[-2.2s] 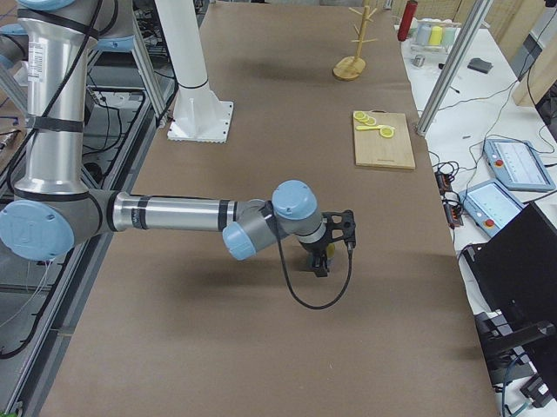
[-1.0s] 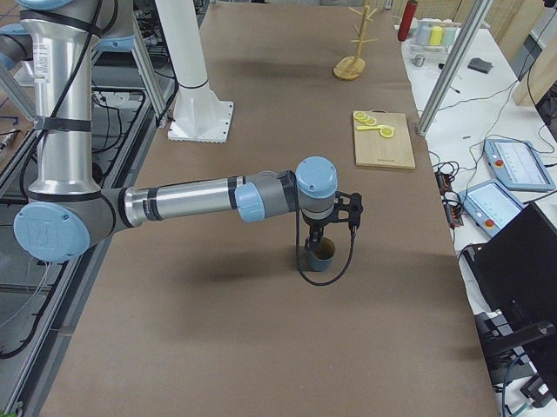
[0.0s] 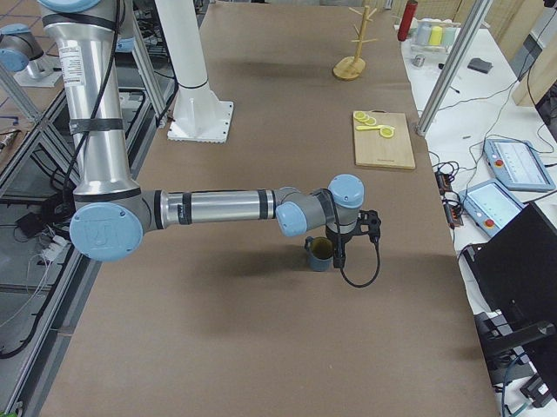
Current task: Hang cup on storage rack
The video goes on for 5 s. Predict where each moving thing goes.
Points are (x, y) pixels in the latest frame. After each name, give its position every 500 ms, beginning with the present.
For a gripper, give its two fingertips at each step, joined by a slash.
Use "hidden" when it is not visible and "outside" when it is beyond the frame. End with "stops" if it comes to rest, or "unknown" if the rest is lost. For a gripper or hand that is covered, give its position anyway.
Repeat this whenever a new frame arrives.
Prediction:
dark blue cup with yellow interior: (320, 255) (320, 255) (320, 251) (319, 204) (318, 157) (310, 123) (300, 105) (298, 109) stops
robot's left gripper: outside outside outside outside outside outside outside outside/(313, 1) (324, 29)/(317, 33) (311, 70)/(302, 73) (296, 90)/(286, 94)
robot's right gripper: (335, 237)/(337, 263) (328, 241)/(330, 265) (324, 249)/(326, 263) (330, 237)/(330, 238) (328, 169)/(328, 169) (304, 118)/(304, 119) (299, 107)/(299, 107) (297, 110)/(296, 111) (297, 98)/(295, 107) (316, 112)/(313, 123) (326, 152)/(327, 163)

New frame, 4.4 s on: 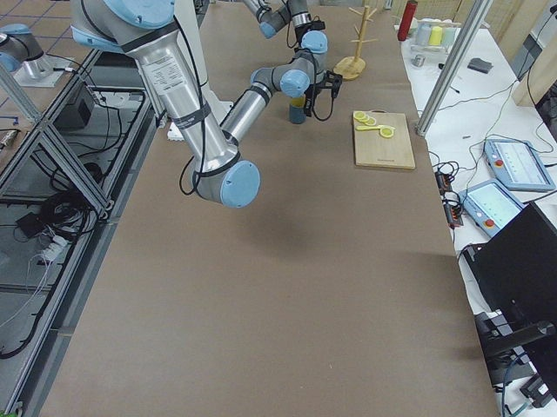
dark blue cup with yellow interior: (298, 109) (298, 109) (298, 109) (298, 109) (298, 109) (298, 109) (298, 107) (297, 96) (302, 84) (323, 66) (343, 48)
robot's left gripper: (315, 65)/(306, 67) (297, 88)/(288, 91) (293, 95)/(283, 98) (295, 94)/(286, 97) (297, 95)/(289, 99) (297, 98)/(291, 101) (298, 102)/(293, 104) (297, 100)/(296, 101) (311, 83)/(310, 83) (334, 58)/(334, 58) (341, 47)/(341, 47)
robot's right gripper: (311, 106)/(308, 116) (326, 148)/(326, 159) (326, 159)/(326, 171) (326, 161)/(326, 173) (326, 161)/(327, 173) (326, 160)/(327, 172) (327, 159)/(327, 171) (327, 158)/(327, 170) (327, 158)/(327, 170) stops

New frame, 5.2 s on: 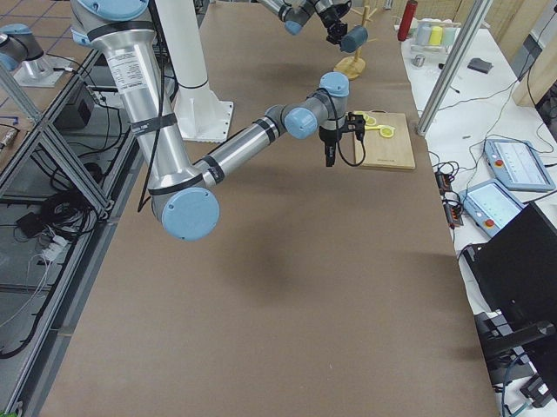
dark blue cup with yellow interior: (353, 39) (360, 32) (367, 24) (371, 21) (371, 21) (371, 23) (370, 26) stops
robot's left gripper: (348, 46)/(348, 45) (360, 36)/(361, 35) (361, 32)/(362, 32) (363, 32)/(363, 32) (364, 32)/(364, 31) (363, 32)/(363, 32) (361, 36)/(364, 31) (350, 34)/(362, 19) (343, 27)/(356, 10) (343, 22)/(355, 6) (335, 11)/(341, 7)
robot's right gripper: (328, 153)/(329, 166) (329, 150)/(330, 162) (330, 148)/(331, 161) (330, 148)/(331, 161) (328, 149)/(330, 162) (328, 149)/(329, 161) (328, 148)/(329, 161) (328, 148)/(329, 161) (328, 148)/(329, 161) (331, 151)/(333, 166) (336, 159)/(339, 178)

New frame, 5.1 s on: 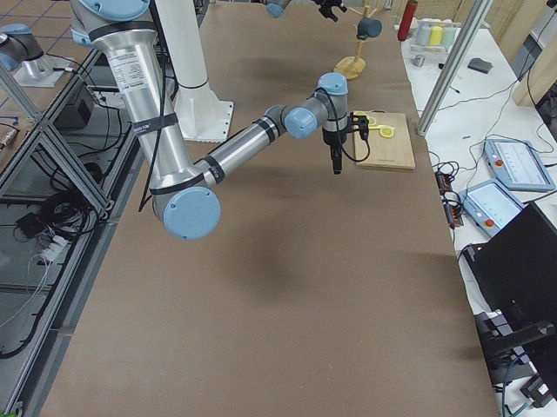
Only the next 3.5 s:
robot's left gripper: (335, 7)/(339, 7) outside/(330, 4) outside/(321, 3) outside/(320, 4) (314, 4)/(314, 9) (309, 3)/(309, 8) stops
robot's right gripper: (337, 163)/(340, 182) (340, 186)/(345, 205) (340, 209)/(346, 229) (339, 220)/(344, 242) (339, 230)/(343, 254) (337, 246)/(342, 274) (330, 256)/(336, 285) (327, 258)/(334, 287)

